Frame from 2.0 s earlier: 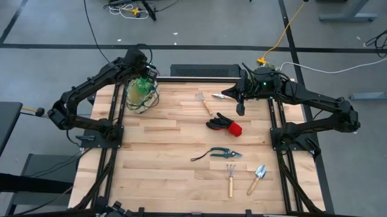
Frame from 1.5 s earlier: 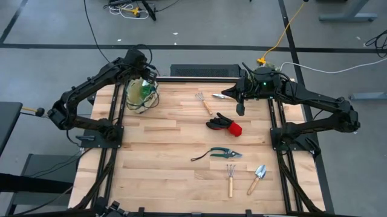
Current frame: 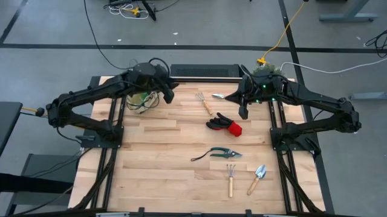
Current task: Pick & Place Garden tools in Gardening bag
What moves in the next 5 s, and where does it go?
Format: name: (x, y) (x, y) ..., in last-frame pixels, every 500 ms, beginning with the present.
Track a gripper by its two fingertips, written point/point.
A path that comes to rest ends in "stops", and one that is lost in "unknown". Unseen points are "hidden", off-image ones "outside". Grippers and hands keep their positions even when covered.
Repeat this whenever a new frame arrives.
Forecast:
robot's right gripper: (225, 99)/(225, 98) (224, 94)/(224, 94) (235, 86)/(235, 86) (233, 98)/(234, 98) (234, 106)/(234, 106) (234, 104)/(235, 102) (236, 97)/(238, 93) (233, 96)/(236, 89) (232, 91)/(236, 84) (232, 94)/(235, 87) (232, 97)/(234, 90)

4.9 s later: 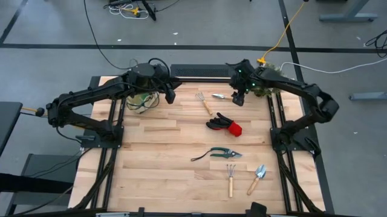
robot's right gripper: (232, 96)/(234, 89) (232, 98)/(234, 91) (232, 101)/(233, 95) (232, 103)/(233, 96) (235, 101)/(236, 95) (235, 102)/(236, 95) (236, 103)/(237, 97) stops

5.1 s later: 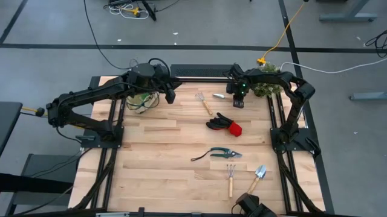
narrow trowel with wooden handle: (226, 97) (226, 92) (218, 89) (211, 87) (205, 87) (204, 84) (204, 84) (204, 87) (204, 89) stops
robot's left gripper: (179, 80)/(181, 83) (179, 79)/(182, 83) (182, 76)/(184, 80) (183, 78)/(185, 83) (184, 81)/(186, 86) (187, 86)/(187, 91) (188, 91)/(188, 96) (191, 92)/(190, 99) (193, 91)/(191, 100) (204, 93)/(201, 101) (207, 91)/(204, 98)
robot's right gripper: (235, 101)/(235, 99) (233, 96)/(233, 95) (228, 96)/(228, 94) (216, 96)/(216, 94) (208, 98)/(208, 97) (205, 94)/(205, 93) (205, 96)/(205, 97) (206, 99)/(206, 99) (206, 101)/(206, 101) stops

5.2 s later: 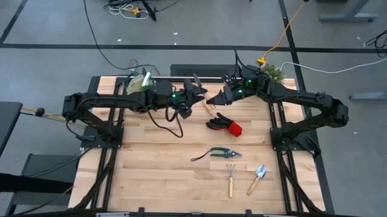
robot's right gripper: (207, 102)/(207, 103) (207, 102)/(207, 103) (207, 103)/(207, 103) (207, 103)/(207, 104) (207, 103)/(207, 104) (207, 103)/(207, 104) (207, 101)/(208, 102) (210, 98)/(210, 100) (219, 91)/(220, 90) (224, 87)/(224, 86) (224, 87)/(224, 87)

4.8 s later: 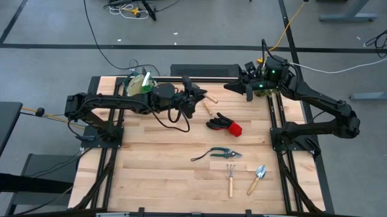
narrow trowel with wooden handle: (203, 92) (202, 95) (198, 94) (185, 88) (170, 81) (165, 84) (158, 86) (146, 86) (140, 85) (135, 84) (133, 84)
robot's left gripper: (206, 91)/(206, 94) (207, 94)/(207, 97) (204, 92)/(205, 96) (190, 87)/(191, 90) (173, 73)/(175, 77) (168, 79)/(170, 82) (162, 87)/(164, 90) (149, 85)/(151, 87) (137, 81)/(140, 83) (132, 81)/(135, 82) (130, 82)/(134, 83)

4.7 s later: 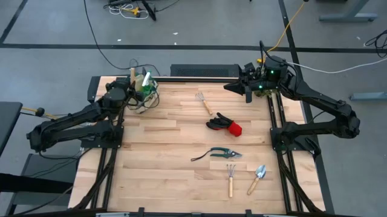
robot's left gripper: (132, 81)/(135, 81) (131, 82)/(134, 83) (131, 82)/(135, 83) (131, 82)/(137, 83) (143, 84)/(148, 86) (150, 81)/(154, 85) (161, 81)/(165, 86) (168, 79)/(172, 85) stops
robot's right gripper: (224, 87)/(224, 87) (224, 87)/(224, 87) (224, 87)/(224, 87) (224, 87)/(224, 87) (224, 87)/(224, 87) (224, 85)/(224, 85) (224, 85)/(224, 84) (224, 85)/(224, 83) (223, 83)/(224, 79) (217, 83)/(220, 79) (217, 79)/(219, 76)

